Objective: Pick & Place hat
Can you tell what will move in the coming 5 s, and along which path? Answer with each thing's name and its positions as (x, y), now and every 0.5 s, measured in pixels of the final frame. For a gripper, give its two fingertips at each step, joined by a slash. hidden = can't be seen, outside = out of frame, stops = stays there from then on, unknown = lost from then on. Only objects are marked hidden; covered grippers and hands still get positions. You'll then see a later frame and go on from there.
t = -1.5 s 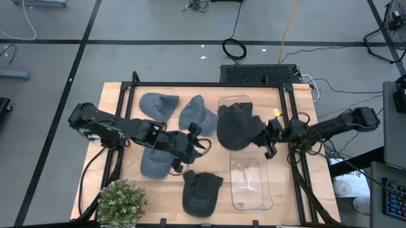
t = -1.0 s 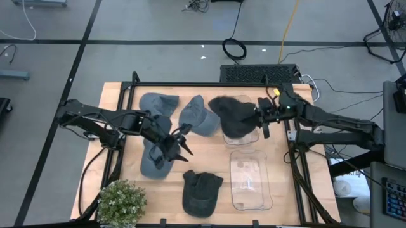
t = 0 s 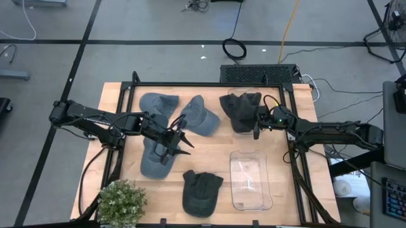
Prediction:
robot's right gripper: (240, 120)/(241, 118) (241, 118)/(242, 112) (246, 104)/(250, 99) (248, 112)/(248, 112) (246, 116)/(246, 116) (243, 111)/(243, 111) (241, 118)/(241, 118) (242, 117)/(242, 117) (239, 113)/(239, 113) (233, 137)/(233, 137) (235, 149)/(235, 149)

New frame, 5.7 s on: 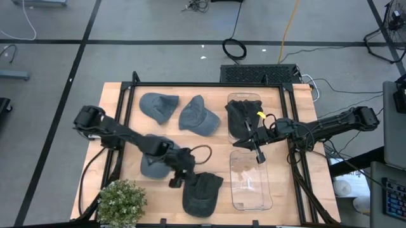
black cap: (202, 193) (202, 193) (203, 194) (203, 191) (208, 175) (217, 136) (218, 131) (216, 132) (219, 128) (237, 115) (240, 120)
robot's left gripper: (192, 172)/(190, 178) (199, 170)/(197, 179) (200, 176)/(197, 185) (200, 178)/(198, 181) (202, 169)/(202, 170) (206, 123)/(206, 123) (208, 124)/(208, 124) (208, 124)/(208, 124) (208, 118)/(208, 121) (198, 105)/(199, 120) (190, 107)/(189, 126)
robot's right gripper: (233, 144)/(233, 144) (233, 145)/(233, 145) (233, 145)/(233, 145) (233, 145)/(233, 145) (234, 143)/(234, 143) (246, 135)/(246, 135) (240, 129)/(240, 125) (231, 133)/(230, 127) (229, 135)/(229, 135) (240, 119)/(240, 119) (251, 128)/(251, 128)

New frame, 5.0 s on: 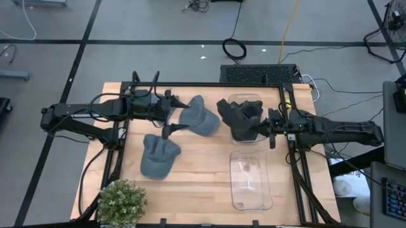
robot's right gripper: (251, 128)/(251, 128) (254, 132)/(254, 132) (253, 127)/(253, 127) (248, 134)/(248, 134) (248, 131)/(248, 131) (248, 130)/(248, 128) (249, 124)/(251, 119) (256, 117)/(260, 113) (254, 119)/(258, 115) (257, 117)/(261, 113) (266, 112)/(269, 108)

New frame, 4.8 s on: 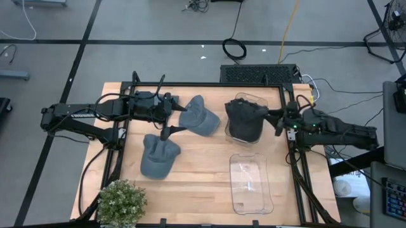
black cap: (246, 119) (246, 119) (246, 119) (246, 119) (248, 117) (248, 117) (246, 122) (245, 128) stops
black cap: (245, 120) (245, 120) (245, 120) (245, 120) (247, 118) (247, 118) (246, 123) (245, 129) stops
clear plastic tray: (247, 118) (247, 118) (247, 118) (247, 118) (249, 117) (249, 117) (247, 121) (247, 128) stops
robot's left gripper: (187, 111)/(187, 129) (187, 111)/(186, 129) (187, 111)/(186, 129) (191, 114)/(190, 132) (193, 116)/(192, 133) (193, 116)/(192, 133) (193, 116)/(192, 133) (192, 116)/(192, 133) (192, 116)/(192, 133) (191, 118)/(192, 134) (172, 105)/(179, 119)
robot's right gripper: (263, 114)/(266, 111) (264, 110)/(268, 107) (249, 119)/(249, 116) (245, 126)/(245, 126) (249, 124)/(249, 124) (238, 129)/(238, 129) (233, 136)/(233, 136) (238, 150)/(238, 150) (234, 148)/(234, 148) (231, 150)/(231, 150) (237, 147)/(237, 147)

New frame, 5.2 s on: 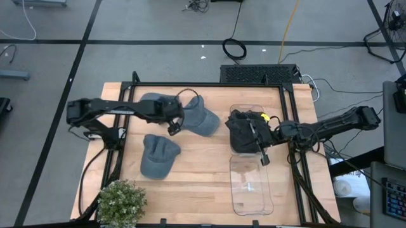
blue-gray cap: (159, 106) (159, 106) (159, 106) (159, 108) (175, 116) (185, 167) (193, 206) (200, 200) (205, 188) (205, 185) (208, 178)
robot's left gripper: (168, 111)/(174, 124) (159, 108)/(163, 121) (156, 109)/(161, 121) (157, 114)/(157, 114) (177, 112)/(177, 112) (198, 180)/(198, 180) (190, 206)/(190, 206) (190, 208)/(190, 208) (196, 191)/(196, 191) (198, 185)/(197, 185) (203, 185)/(200, 187)
robot's right gripper: (238, 147)/(238, 147) (238, 148)/(238, 148) (238, 148)/(238, 148) (238, 148)/(238, 148) (238, 148)/(238, 148) (236, 148)/(236, 148) (228, 166)/(226, 162) (227, 189)/(216, 179) (220, 182)/(212, 172) (221, 182)/(215, 176) (223, 183)/(222, 183)

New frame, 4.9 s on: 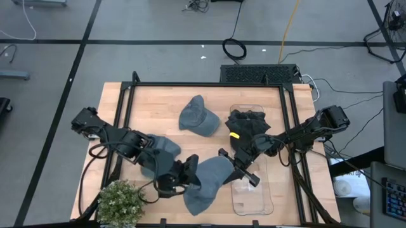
blue-gray cap: (207, 184) (211, 155) (229, 112) (240, 104) (232, 101) (233, 102) (232, 106) (229, 111) (225, 115) (217, 138) (208, 162)
robot's left gripper: (201, 183)/(199, 184) (200, 135)/(201, 145) (185, 102)/(191, 113) (218, 112)/(221, 123) (224, 118)/(220, 129) (225, 121)/(221, 133) (225, 118)/(223, 130) (224, 115)/(223, 127) (224, 126)/(223, 131) (211, 129)/(211, 129) (198, 166)/(198, 167)
robot's right gripper: (223, 183)/(223, 183) (221, 162)/(221, 162) (235, 124)/(235, 124) (248, 112)/(248, 112) (241, 114)/(241, 114) (238, 117)/(238, 117) (237, 122)/(237, 122) (235, 126)/(235, 126) (231, 127)/(231, 126) (228, 133)/(230, 125) (235, 144)/(236, 133)

